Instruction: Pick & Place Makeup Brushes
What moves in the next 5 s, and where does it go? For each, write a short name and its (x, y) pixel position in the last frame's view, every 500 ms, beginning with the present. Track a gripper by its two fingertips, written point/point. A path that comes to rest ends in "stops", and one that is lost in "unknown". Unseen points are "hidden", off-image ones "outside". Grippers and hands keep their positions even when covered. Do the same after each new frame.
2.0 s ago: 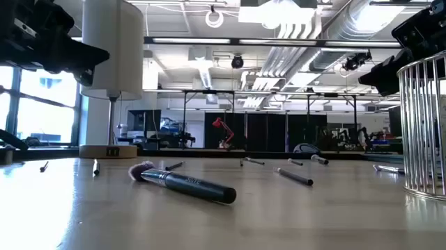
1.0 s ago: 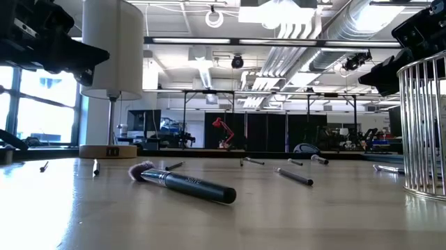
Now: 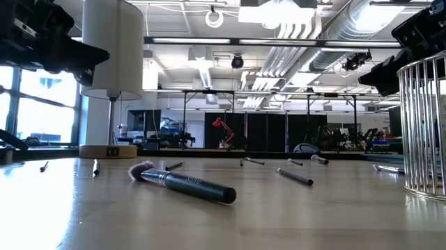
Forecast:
slim black makeup brush: (96, 167) (96, 167) (96, 167) (96, 167) (96, 167) (96, 167) (96, 167) (96, 167) (96, 167) (93, 167) (117, 155)
robot's left gripper: (106, 58)/(106, 58) (106, 58)/(106, 58) (106, 57)/(106, 57) (126, 42)/(126, 42) (174, 74)/(174, 74) (107, 130)/(109, 130) (78, 153)/(93, 153) (89, 155)/(104, 155) (88, 168)/(103, 168) (101, 167)/(102, 167) (145, 147)/(145, 147)

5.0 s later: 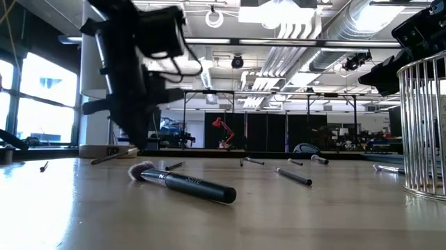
slim black makeup brush: (117, 155) (238, 44) hidden hidden (441, 14) (433, 45) (443, 66) (443, 90) (443, 97) stops
robot's left gripper: (145, 147)/(145, 147) (250, 28)/(250, 28) outside outside outside outside outside outside outside (335, 54)/(347, 38) (306, 59)/(307, 57)

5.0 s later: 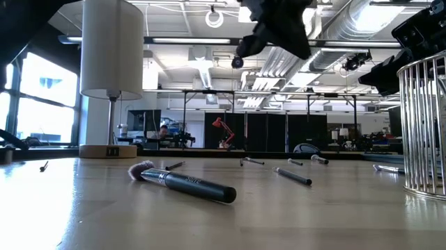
large fluffy makeup brush: (319, 160) (319, 160) (319, 160) (319, 160) (319, 160) (319, 160) (319, 160) (319, 155) (319, 147) (319, 111) (360, 20)
robot's left gripper: (306, 59)/(307, 57) (275, 53)/(275, 53) (187, 71)/(187, 71) (111, 108)/(111, 108) (112, 107)/(112, 107) (110, 106)/(110, 106) (113, 107)/(113, 107) (112, 109)/(112, 109) (114, 108)/(114, 108) (124, 101)/(124, 101) (143, 93)/(143, 93)
robot's right gripper: (360, 82)/(360, 82) (360, 82)/(360, 82) (355, 60)/(355, 60) (309, 37)/(309, 37) (295, 72)/(295, 72) (315, 122)/(322, 121) (312, 142)/(321, 142) (314, 161)/(323, 160) (313, 160)/(313, 160) (294, 104)/(294, 104) outside

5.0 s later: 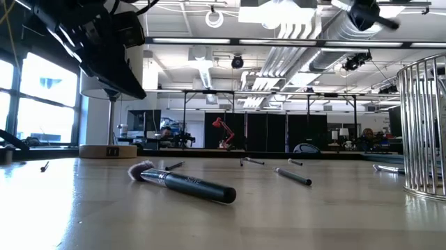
large fluffy makeup brush: (363, 13) (417, 31) (433, 78) (428, 86) stops
slim black makeup brush: (175, 166) (175, 166) (175, 166) (175, 166) (175, 166) (175, 166) (175, 166) (175, 166) (174, 165) (189, 150) (283, 68)
robot's left gripper: (144, 94)/(144, 94) (149, 96)/(149, 96) (149, 97)/(149, 97) (179, 79)/(181, 77) (199, 82)/(209, 72) (184, 126)/(201, 121) (174, 164)/(193, 162) (175, 167)/(190, 166) (179, 167)/(179, 167) (208, 145)/(208, 145) (297, 64)/(297, 64)
robot's right gripper: outside outside outside/(366, 2) outside (314, 65)/(315, 66) (324, 102)/(324, 102) (327, 104)/(327, 104) (328, 105)/(328, 105) (328, 105)/(328, 105) (342, 115)/(342, 115) (368, 138)/(368, 138)

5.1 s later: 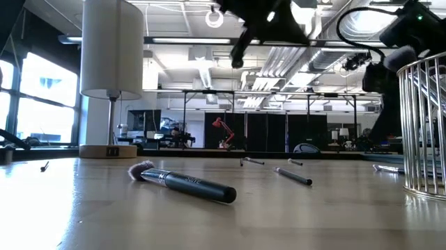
slim black makeup brush: (296, 57) (367, 3) (381, 14) (412, 34) (422, 72) (431, 104) stops
robot's left gripper: (310, 45)/(310, 45) outside outside outside outside (331, 22)/(340, 9) (252, 78)/(253, 78) (154, 96)/(154, 96) (125, 73)/(125, 73) (112, 81)/(112, 81) (111, 81)/(111, 81)
robot's right gripper: (370, 140)/(370, 140) (365, 130)/(365, 130) (367, 129)/(367, 129) (369, 130)/(369, 130) (370, 130)/(370, 130) (362, 125)/(362, 125) (347, 114)/(347, 114) (327, 99)/(327, 99) (351, 129)/(354, 129) (368, 157)/(382, 154) (374, 177)/(386, 176)

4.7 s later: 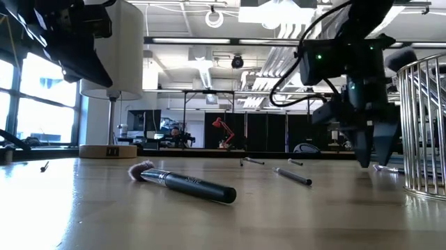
makeup brush with long silver ferrule: (399, 171) (400, 171) (378, 124) (386, 41) (413, 23) (432, 62) (435, 89) (434, 96) stops
robot's left gripper: (111, 82)/(111, 82) (111, 81)/(111, 81) (109, 82)/(109, 82) (116, 74)/(116, 74) (114, 73)/(114, 73) (119, 71)/(118, 71) (122, 74)/(122, 73) (128, 79)/(135, 70) (132, 76)/(141, 67) (158, 81)/(172, 72) (68, 114)/(91, 117)
robot's right gripper: (367, 168)/(382, 166) (378, 178)/(380, 178) (344, 123)/(344, 123) outside outside outside outside/(393, 13) (337, 56)/(338, 61) (338, 104)/(342, 105) (326, 110)/(330, 111) (324, 123)/(327, 124)

